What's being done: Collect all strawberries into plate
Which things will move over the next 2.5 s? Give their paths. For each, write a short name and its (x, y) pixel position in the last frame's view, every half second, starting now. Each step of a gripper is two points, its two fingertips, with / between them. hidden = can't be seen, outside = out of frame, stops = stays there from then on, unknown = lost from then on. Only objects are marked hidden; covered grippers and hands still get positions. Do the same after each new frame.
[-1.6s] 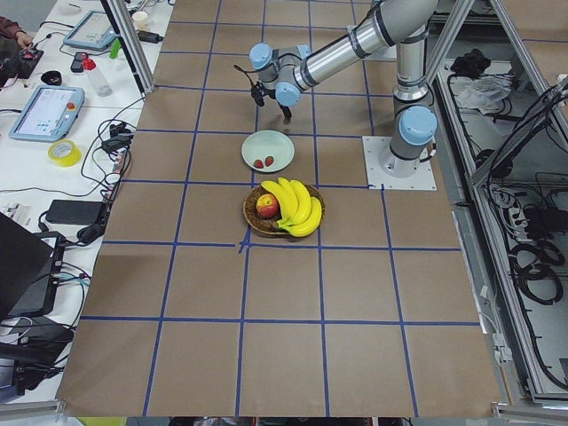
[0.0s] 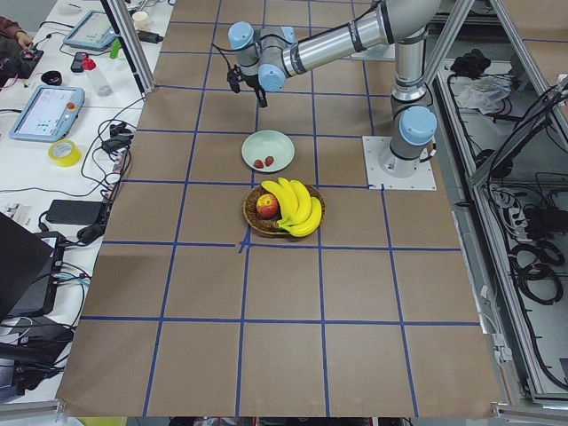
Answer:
small red strawberry: (264, 105) (260, 127) (257, 142) (255, 143) stops
robot's left gripper: (266, 107)/(264, 102) (260, 132)/(259, 126) (259, 137)/(258, 122) (245, 122)/(242, 103) (248, 92)/(246, 74) (258, 70)/(258, 53)

